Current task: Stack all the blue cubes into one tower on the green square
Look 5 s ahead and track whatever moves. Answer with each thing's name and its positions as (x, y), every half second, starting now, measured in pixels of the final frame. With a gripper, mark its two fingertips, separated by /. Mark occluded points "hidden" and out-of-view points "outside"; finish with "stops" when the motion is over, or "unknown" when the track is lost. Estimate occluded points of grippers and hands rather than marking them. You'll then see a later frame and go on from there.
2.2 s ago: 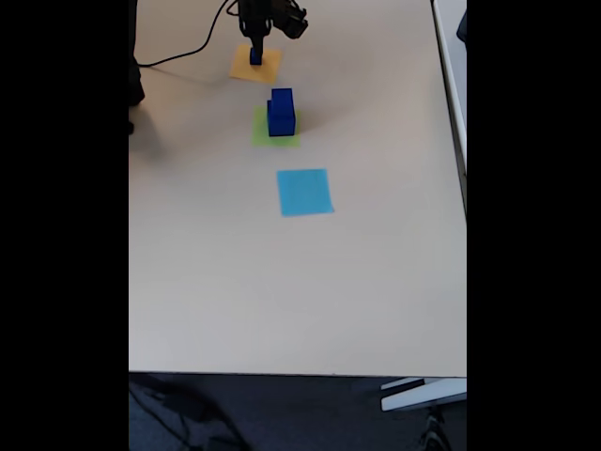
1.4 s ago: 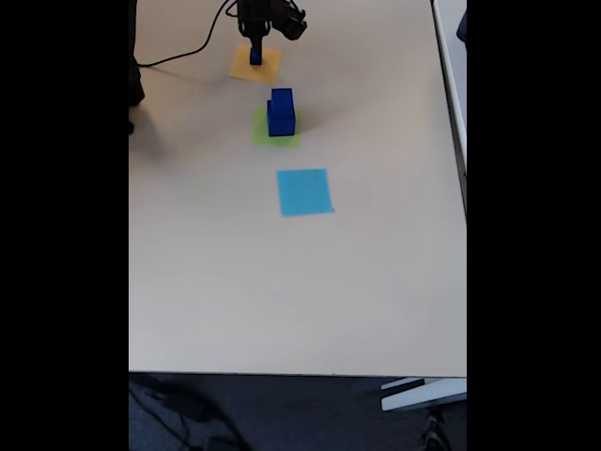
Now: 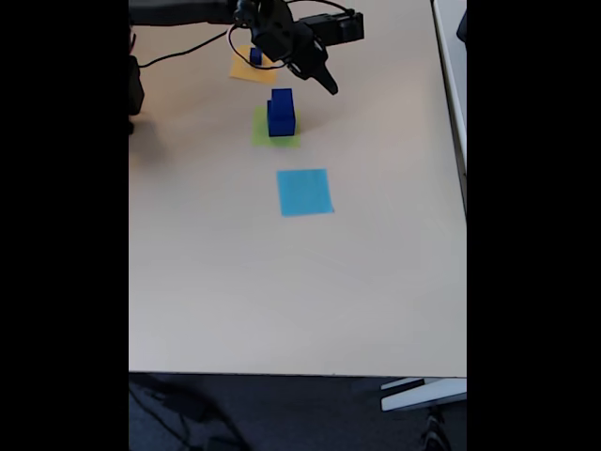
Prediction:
tiny blue cube: (333, 89) (309, 139) (303, 165) (303, 178) (300, 188) stops
gripper: (336, 87)/(337, 89) (313, 137)/(313, 139) (307, 163)/(308, 165) (306, 174)/(306, 176) (304, 184)/(304, 186) (304, 185)/(304, 190) (313, 174)/(315, 183) (332, 120)/(341, 135) (335, 17)/(349, 30) (290, 20)/(291, 46) (269, 29)/(268, 58)

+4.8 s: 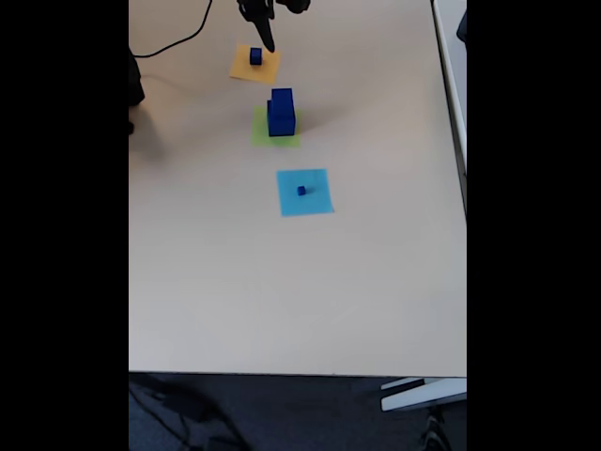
small blue cube: (255, 56) (255, 56) (255, 56) (255, 56) (255, 57) (255, 57) (255, 58) (255, 59) (255, 60) (267, 59) (285, 68)
gripper: (276, 21)/(276, 52) (268, 33)/(268, 60) (268, 39)/(269, 62) (257, 53)/(258, 72) (255, 54)/(256, 68) (260, 52)/(260, 66) (259, 55)/(260, 71) (260, 57)/(261, 68) (260, 56)/(260, 63) (269, 53)/(269, 59) (298, 64)/(299, 71)

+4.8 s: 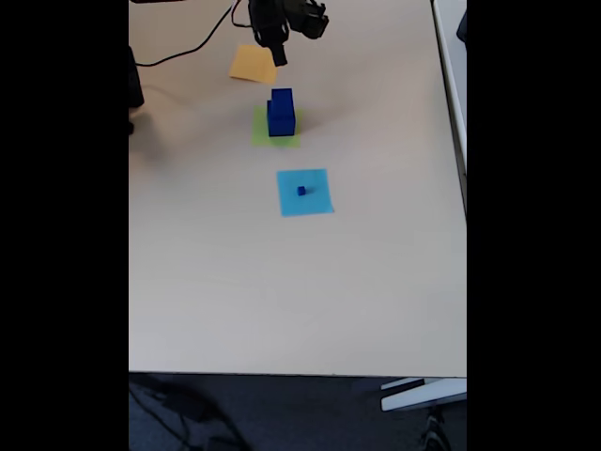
small blue cube: (279, 57) (295, 84) (285, 85) (282, 86) (286, 86) (286, 89) stops
gripper: (284, 54)/(284, 60) (299, 78)/(301, 84) (286, 81)/(286, 88) (290, 81)/(291, 88) (291, 82)/(292, 89) (291, 84)/(292, 91) (288, 86)/(289, 93) (287, 87)/(287, 93) (287, 87)/(287, 94) (287, 87)/(288, 97) (287, 88)/(289, 104)

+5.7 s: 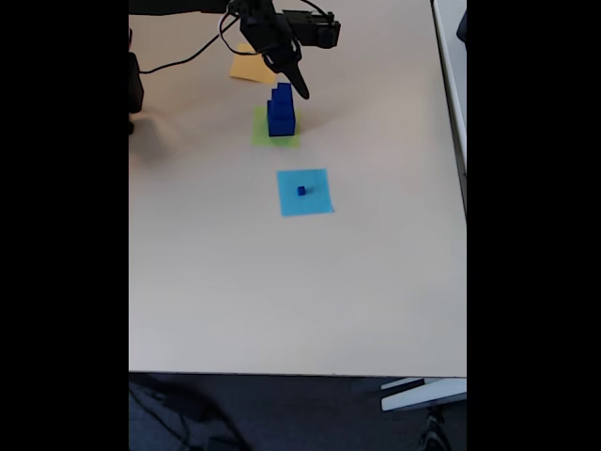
gripper: (301, 79)/(308, 96) (323, 62)/(333, 76) (305, 117)/(311, 135) (300, 151)/(306, 168) (301, 167)/(306, 183) (304, 176)/(309, 191) (302, 180)/(306, 192) (301, 181)/(305, 192) (298, 184)/(302, 197) stops

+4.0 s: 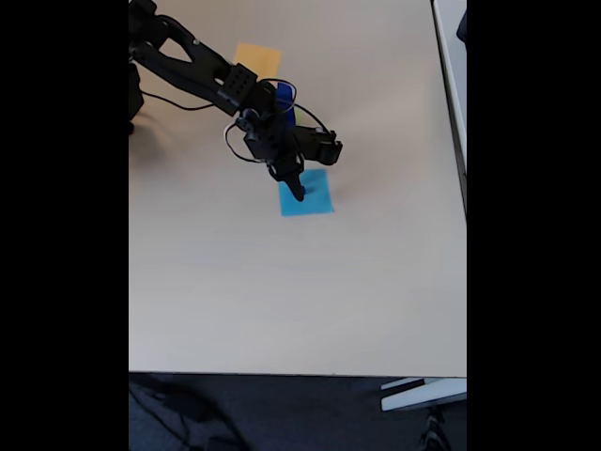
tiny blue cube: (301, 191) (301, 191) (301, 191) (302, 189) (303, 187) (302, 185) (304, 165) (307, 139) (307, 115) (297, 98) (287, 81)
gripper: (298, 184)/(302, 197) (303, 182)/(305, 199) (303, 183)/(304, 198) (306, 181)/(307, 190) (306, 181)/(307, 186) (305, 180)/(305, 186) (304, 180)/(305, 182) (306, 164)/(307, 166) (312, 109)/(312, 112) (299, 79)/(299, 81) (291, 78)/(291, 80)

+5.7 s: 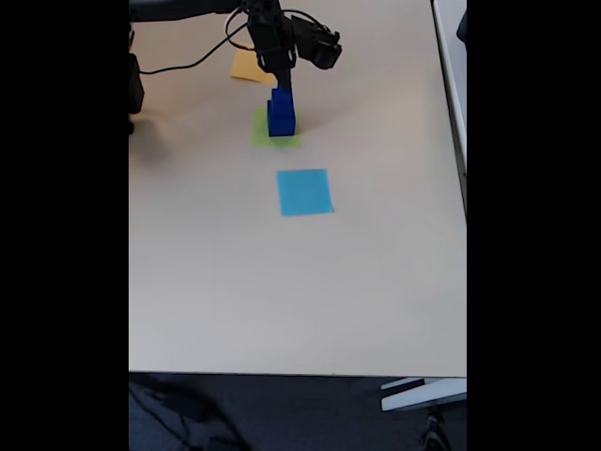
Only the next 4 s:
gripper: (290, 83)/(290, 85) (290, 84)/(290, 86) (289, 82)/(289, 84) (290, 82)/(290, 84) (290, 82)/(290, 86) (290, 83)/(290, 94) (296, 78)/(297, 89) (342, 16)/(344, 17) outside

